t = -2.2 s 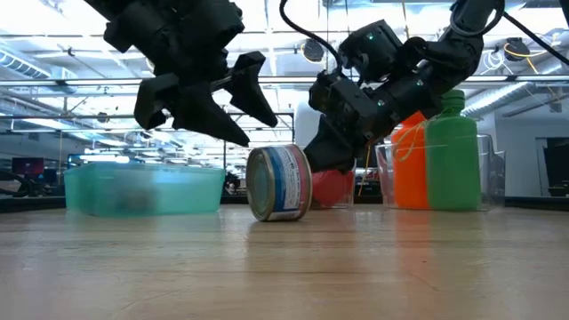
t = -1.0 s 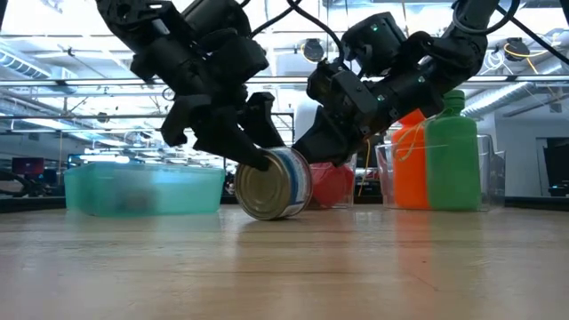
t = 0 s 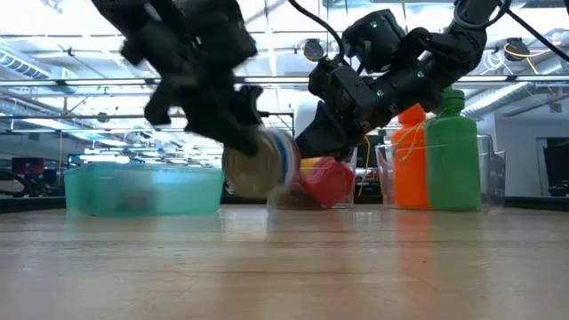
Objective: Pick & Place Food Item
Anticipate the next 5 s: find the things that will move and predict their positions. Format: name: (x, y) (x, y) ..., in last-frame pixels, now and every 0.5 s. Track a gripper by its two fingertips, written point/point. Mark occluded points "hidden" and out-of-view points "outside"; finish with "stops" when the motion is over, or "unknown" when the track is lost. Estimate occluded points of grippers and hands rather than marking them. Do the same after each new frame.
tin can with blue and white label: (260, 163) (175, 110) (148, 142) (142, 147) (136, 152) (130, 152) (132, 154) (140, 158) (142, 158) (135, 159) (128, 157)
robot's left gripper: (274, 146)/(259, 152) (185, 97)/(182, 103) (160, 132)/(153, 143) (152, 152)/(142, 164) (144, 160)/(123, 176) (136, 164)/(122, 174) (140, 155)/(132, 166) (148, 159)/(140, 172) (146, 156)/(139, 171) (142, 163)/(135, 177) (132, 172)/(118, 193)
robot's right gripper: (285, 159)/(285, 159) (296, 151)/(296, 151) stops

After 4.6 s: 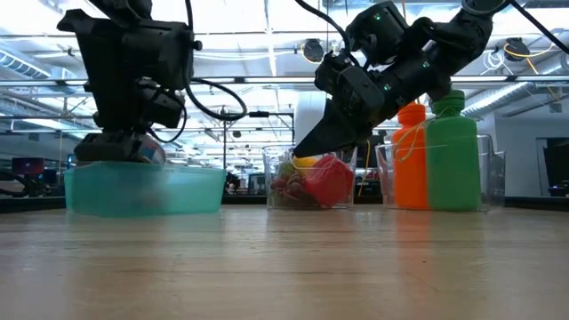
tin can with blue and white label: (133, 159) (127, 157) (120, 154) (114, 151) (126, 150) (135, 151) (126, 159) (121, 162) stops
robot's left gripper: (139, 166)/(130, 182) (132, 171)/(115, 193) (121, 169)/(102, 185) (111, 163)/(101, 173) (125, 150)/(119, 164) (135, 158)/(130, 171) (133, 177)/(125, 191) (127, 166)/(109, 191) (139, 129)/(121, 147) (131, 102)/(128, 102) (133, 92)/(132, 92)

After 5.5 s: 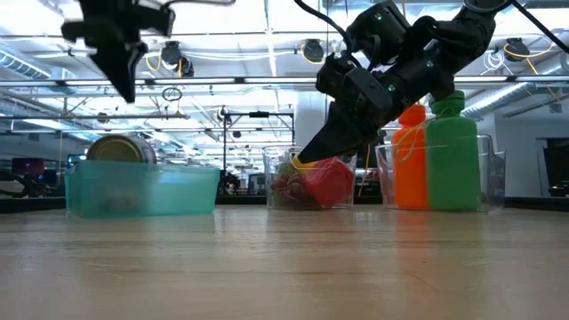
tin can with blue and white label: (121, 162) (121, 162) (121, 162) (121, 162) (121, 162) (121, 162) (133, 153) (139, 150) (133, 163) (117, 174) (116, 175)
robot's left gripper: (131, 103)/(131, 103) (131, 124)/(125, 128) (126, 123)/(100, 130) (132, 126)/(107, 133) (127, 143)/(97, 151) (124, 146)/(96, 155) (126, 147)/(113, 151) (139, 137)/(133, 147) (130, 152)/(118, 169) (114, 160)/(80, 182) (123, 98)/(97, 106)

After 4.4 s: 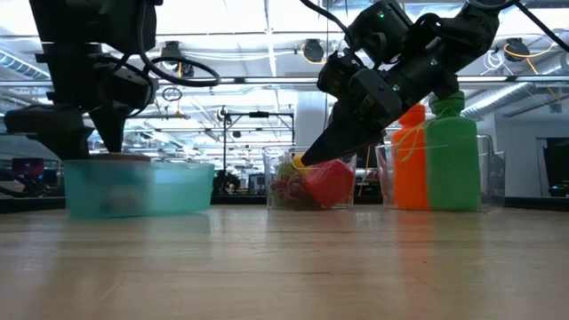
robot's left gripper: (114, 162)/(83, 184) (117, 112)/(85, 121) (104, 59)/(96, 56) outside outside outside outside outside outside outside outside
robot's right gripper: (304, 162)/(304, 162) (304, 162)/(304, 162) (304, 161)/(304, 161) (304, 161)/(304, 161) (302, 158)/(302, 158) (300, 156)/(300, 156) (299, 156)/(299, 156) (299, 156)/(299, 156) (298, 153)/(298, 153) stops

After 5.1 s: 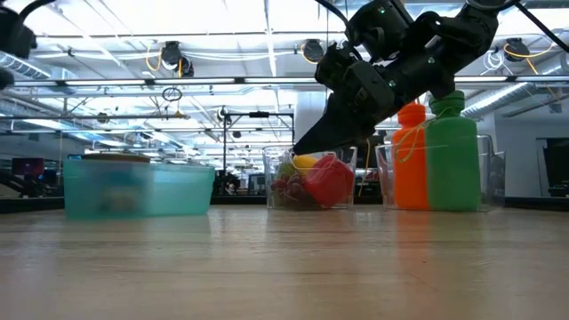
green apple: hidden (34, 50) (116, 75) (218, 106) (299, 136) (291, 157) (287, 165) stops
robot's left gripper: outside (30, 79)/outside (141, 27)/(145, 22) (256, 46)/(268, 34) (300, 142)/(314, 136) (300, 122)/(313, 116) (240, 47)/(245, 40) outside outside (120, 9)/(120, 8) (136, 68)/(136, 68)
robot's right gripper: (296, 150)/(296, 150) (296, 150)/(296, 150) (293, 147)/(293, 147) (310, 160)/(310, 160) (326, 176)/(326, 176) (321, 166)/(321, 166) (324, 171)/(324, 171) (323, 103)/(323, 103) outside (427, 14)/(427, 14) (427, 41)/(427, 41)

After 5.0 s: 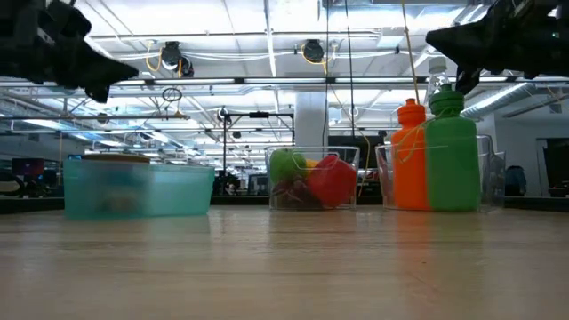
robot's left gripper: (136, 68)/(136, 68) (138, 98)/(138, 98) (142, 99)/(141, 99) stops
robot's right gripper: (427, 41)/(427, 41) (425, 63)/(425, 63) (425, 68)/(425, 68) (425, 81)/(425, 81) stops

